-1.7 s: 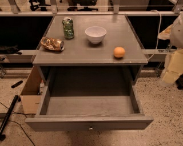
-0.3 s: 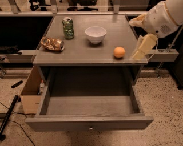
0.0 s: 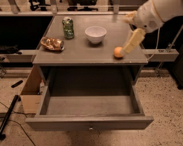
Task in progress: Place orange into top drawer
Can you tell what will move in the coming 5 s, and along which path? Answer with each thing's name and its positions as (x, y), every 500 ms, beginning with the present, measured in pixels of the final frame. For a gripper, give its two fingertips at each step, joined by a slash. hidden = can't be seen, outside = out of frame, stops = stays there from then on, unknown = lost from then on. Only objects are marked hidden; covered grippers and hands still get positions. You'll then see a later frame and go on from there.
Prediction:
robot gripper: (122, 54)/(122, 19) (117, 49)/(115, 20) (118, 49)/(117, 21) (121, 50)/(121, 24) (120, 51)/(120, 26) (120, 56)/(119, 31) (121, 59)/(120, 35) (121, 61)/(120, 39) (120, 62)/(118, 46) (119, 61)/(118, 48) (118, 58)/(118, 47)

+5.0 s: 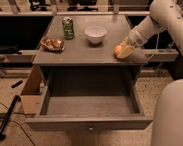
orange: (120, 51) (121, 51) (122, 50) (129, 53) (135, 56) (130, 61) (124, 65) (113, 68) (114, 79) (116, 91) (116, 92)
robot gripper: (118, 58)/(118, 47) (120, 58)/(119, 47) (121, 58)/(121, 47) (127, 62)/(126, 49) (134, 66)/(132, 51) (128, 69)/(127, 56) (122, 73)/(121, 61) (111, 76)/(111, 64) (113, 88)/(113, 75) (115, 100)/(115, 86) (114, 101)/(115, 88)

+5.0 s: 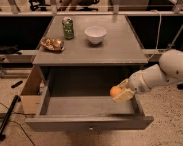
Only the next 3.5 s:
orange: (116, 92) (111, 94) (106, 95) (103, 97) (102, 99) (101, 99) (100, 98) (99, 98)
robot gripper: (114, 101)/(115, 88) (109, 102)/(110, 89) (104, 103)/(105, 91) (100, 104)/(103, 93) (99, 106)/(102, 95) (98, 106)/(101, 95) (98, 106)/(101, 94) (97, 106)/(101, 94)

